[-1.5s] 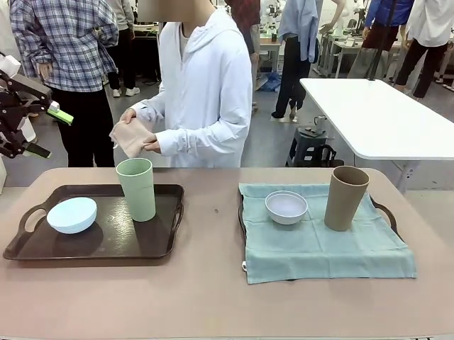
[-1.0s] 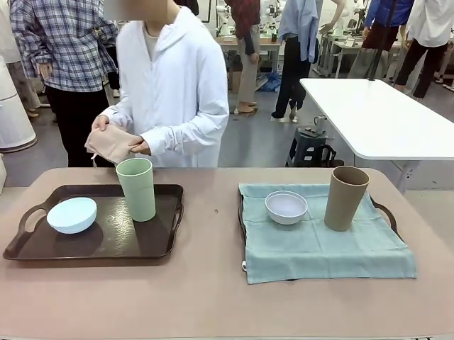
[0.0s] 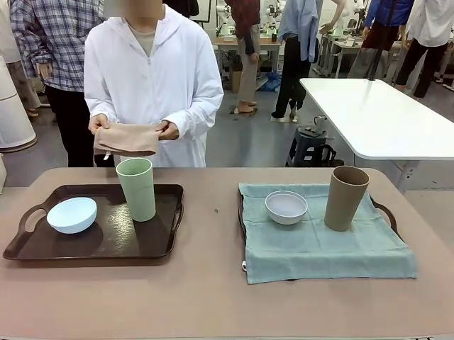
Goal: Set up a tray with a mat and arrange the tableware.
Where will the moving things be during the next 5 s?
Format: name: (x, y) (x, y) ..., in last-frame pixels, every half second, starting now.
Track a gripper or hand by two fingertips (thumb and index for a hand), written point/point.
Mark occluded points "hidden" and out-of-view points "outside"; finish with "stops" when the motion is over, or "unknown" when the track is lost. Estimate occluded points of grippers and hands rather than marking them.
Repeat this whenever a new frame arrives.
beige cloth mat: (126, 140) (118, 144) (110, 149) (108, 148) (119, 144) (127, 136) (123, 132) (125, 133) (134, 138) (137, 138) (140, 136)
hand on the left: (107, 128)/(100, 130) (100, 133)/(92, 134) (92, 137)/(85, 139) (91, 135)/(83, 137) (100, 132)/(93, 134) (108, 119)/(100, 121) (112, 107)/(104, 109) (125, 104)/(117, 106) (137, 105)/(130, 108) (136, 108)/(130, 110) (139, 110)/(133, 112)
hand on the right: (156, 129)/(157, 135) (149, 133)/(150, 140) (142, 138)/(143, 144) (139, 136)/(141, 143) (152, 134)/(152, 141) (162, 132)/(161, 138) (158, 133)/(156, 140) (150, 117)/(145, 125) (141, 105)/(137, 114) (141, 106)/(139, 115) (144, 109)/(139, 117)
robot's left gripper: outside outside outside outside outside outside outside (12, 121)/outside (16, 117)/outside (26, 116)/outside (31, 145)/outside
robot's right gripper: outside outside outside outside outside outside (413, 151)/(408, 135) (323, 147)/(316, 147) (314, 146)/(308, 149) (297, 152)/(294, 159) (237, 164)/(234, 178)

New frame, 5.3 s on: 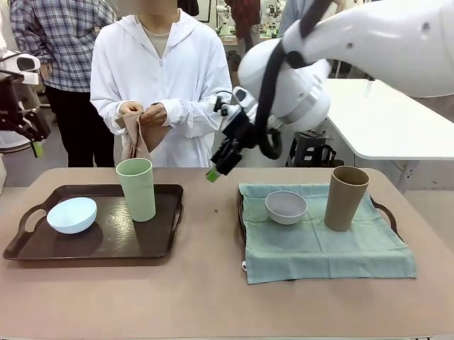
beige cloth mat: (141, 136) (145, 137) (138, 140) (134, 140) (130, 132) (125, 132) (122, 130) (129, 120) (134, 116) (136, 118) (137, 118)
hand on the left: (141, 110)/(135, 113) (141, 115)/(134, 117) (122, 116)/(115, 117) (99, 114)/(91, 114) (81, 109)/(73, 109) (77, 100)/(70, 101) (85, 79)/(75, 78) (112, 77)/(108, 81) (129, 81)/(127, 87) (134, 83)/(133, 89) (137, 83)/(134, 89)
hand on the right: (145, 110)/(140, 118) (148, 115)/(142, 121) (162, 117)/(158, 124) (186, 124)/(183, 130) (190, 134)/(188, 140) (187, 143)/(184, 150) (180, 155)/(177, 161) (157, 121)/(156, 129) (147, 99)/(145, 106) (148, 94)/(143, 99) (145, 95)/(139, 102)
robot's left gripper: (39, 156)/outside (43, 165)/outside (45, 165)/outside (44, 161)/outside (46, 172)/(5, 173) (55, 194)/(16, 198) (64, 203)/(27, 206) (65, 208)/(29, 210) (65, 215)/(29, 217) (67, 219)/(30, 221) (70, 217)/(35, 219)
robot's right gripper: (211, 163)/(207, 179) (183, 166)/(178, 183) (185, 164)/(180, 181) (183, 166)/(179, 183) (181, 178)/(177, 194) (168, 178)/(164, 195) (164, 180)/(161, 198) (155, 184)/(151, 201) (151, 184)/(146, 201) (144, 186)/(140, 203) (138, 192)/(135, 209)

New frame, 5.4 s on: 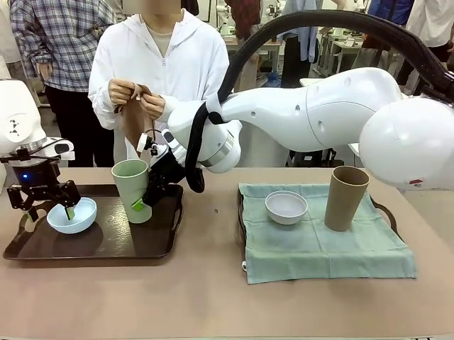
light blue bowl: (72, 215) (72, 215) (72, 217) (72, 216) (53, 177) (41, 153) stops
green cup: (133, 191) (132, 191) (132, 191) (134, 189) (131, 159) (129, 140) stops
beige cloth mat: (137, 120) (136, 120) (138, 128) (143, 130) (131, 114) (124, 103) (118, 120) (107, 165) (100, 202) (96, 221) (96, 225)
hand on the left: (135, 86)/(133, 91) (143, 89)/(135, 93) (123, 95)/(118, 98) (134, 100)/(128, 107) (85, 68)/(86, 78) (52, 46)/(58, 58) (37, 64)/(40, 75) (17, 139)/(17, 145) (6, 205)/(11, 215) (9, 209)/(8, 223) (32, 196)/(28, 205)
hand on the right: (145, 94)/(141, 100) (145, 95)/(140, 99) (143, 102)/(139, 107) (142, 101)/(136, 108) (168, 71)/(163, 78) (184, 51)/(180, 59) (184, 80)/(181, 87) (179, 157)/(180, 161) (167, 214)/(175, 219) (162, 225)/(171, 230) (173, 205)/(179, 211)
robot's left gripper: (64, 222)/(45, 223) (58, 222)/(52, 222) (57, 222)/(54, 222) (55, 220)/(54, 220) (39, 193)/(37, 194) (18, 156)/(16, 157) stops
robot's right gripper: (136, 196)/(134, 206) (135, 199)/(134, 204) (134, 202)/(134, 203) (139, 192)/(136, 206) (138, 166)/(135, 180) (138, 144)/(134, 161) stops

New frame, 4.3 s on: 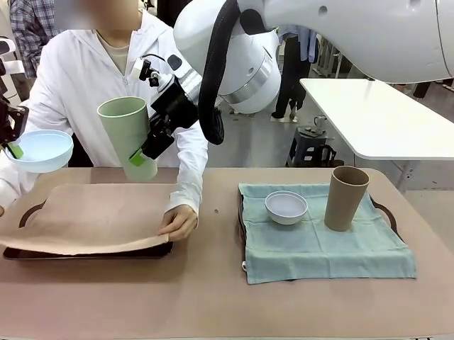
light blue bowl: (39, 151) (39, 151) (39, 151) (39, 151) (39, 151) (49, 168) (71, 191) (80, 197) (84, 199) (86, 202) (91, 207)
green cup: (128, 138) (128, 138) (128, 138) (128, 138) (128, 138) (138, 152) (141, 174) (138, 180) (143, 183) (144, 186) (143, 191)
beige cloth mat: (96, 219) (96, 223) (96, 228) (96, 232) stops
hand on the left: (0, 215)/(0, 229) (23, 201)/(20, 212) (46, 188)/(40, 195) (69, 175)/(60, 178) outside outside outside outside outside outside outside
hand on the right: (158, 233)/(167, 238) (169, 213)/(175, 219) (179, 192)/(184, 199) (189, 172)/(192, 180) (237, 167)/(241, 172) outside outside outside outside outside outside
robot's left gripper: (18, 157)/(16, 157) (18, 157)/(16, 157) (18, 157)/(16, 157) (18, 157)/(16, 157) (18, 157)/(16, 157) (28, 173)/(27, 173) (55, 197)/(53, 198) (64, 203)/(62, 203) (69, 206)/(67, 206) (70, 206)/(68, 207) (77, 214)/(76, 214)
robot's right gripper: (138, 145)/(133, 162) (138, 145)/(133, 162) (138, 145)/(133, 162) (138, 145)/(133, 162) (138, 145)/(133, 162) (145, 158)/(141, 174) (144, 178)/(141, 193) (140, 185)/(137, 200) (146, 188)/(143, 202) (147, 190)/(144, 204) (146, 197)/(143, 211)

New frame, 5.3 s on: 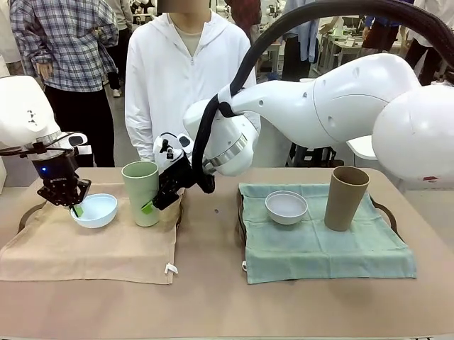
robot's left gripper: (87, 213)/(68, 216) (84, 215)/(68, 216) (85, 204)/(55, 206) (81, 193)/(49, 189) (76, 172)/(38, 168) (77, 168)/(37, 165) (77, 169)/(37, 165) (77, 167)/(37, 165) (12, 166)/outside outside outside
robot's right gripper: (147, 196)/(144, 211) (157, 199)/(153, 214) (172, 194)/(164, 207) (233, 198)/(211, 205) (263, 169)/(227, 178) (268, 165)/(230, 174) (267, 165)/(229, 174) (268, 164)/(230, 173) (353, 161)/(309, 161) outside/(423, 182) outside/(431, 176)

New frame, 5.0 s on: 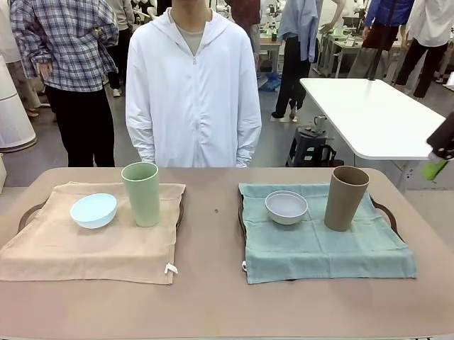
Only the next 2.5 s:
robot's right gripper: outside/(431, 176) outside outside outside stops

